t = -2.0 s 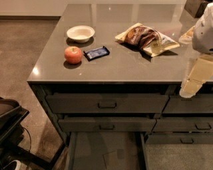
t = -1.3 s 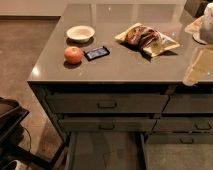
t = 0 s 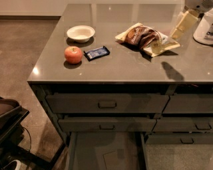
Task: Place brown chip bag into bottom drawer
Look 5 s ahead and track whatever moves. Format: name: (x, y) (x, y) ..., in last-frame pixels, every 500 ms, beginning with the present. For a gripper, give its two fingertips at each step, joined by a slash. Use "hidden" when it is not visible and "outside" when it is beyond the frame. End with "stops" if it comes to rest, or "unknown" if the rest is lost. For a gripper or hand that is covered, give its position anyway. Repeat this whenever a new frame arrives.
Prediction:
brown chip bag: (147, 40) (147, 40) (147, 40) (147, 40) (147, 40) (147, 39) (147, 38) (147, 36) (148, 35) (161, 33) (187, 23)
robot gripper: (170, 40)/(174, 0) (171, 39)/(177, 0) (170, 38)/(180, 0) (162, 45)/(174, 9) (156, 50)/(166, 20) (153, 50)/(160, 28) (152, 45)/(156, 33) (152, 44)/(156, 35) (153, 44)/(155, 37) (163, 40)/(165, 33) (182, 28)/(183, 22)

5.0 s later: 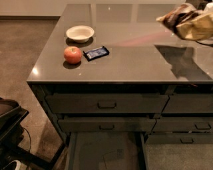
brown chip bag: (187, 23) (190, 20) (186, 29) (174, 54) (166, 68) (159, 77) (151, 86) (147, 103) (143, 119) (138, 135) (132, 150)
robot gripper: (182, 28)/(183, 22) (185, 22)/(186, 17) (179, 30)/(180, 24) (166, 51)/(167, 46) (158, 66)/(159, 61) (152, 79)/(154, 74) (146, 91)/(148, 86) (142, 105)/(144, 100) (138, 118)/(140, 114) (134, 133)/(136, 129) (130, 150)/(133, 146)

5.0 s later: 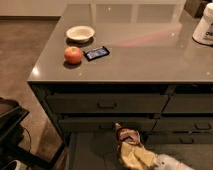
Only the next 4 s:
brown chip bag: (132, 150) (128, 157) (127, 159) (124, 160) (119, 162) (115, 164) stops
robot gripper: (130, 150)/(133, 146) (126, 158)/(128, 154) (124, 160)/(127, 157) (122, 161)/(125, 157) (118, 162)/(121, 158) (114, 163)/(117, 160) (114, 164)/(116, 161) (113, 165)/(117, 160) (110, 169)/(119, 158)

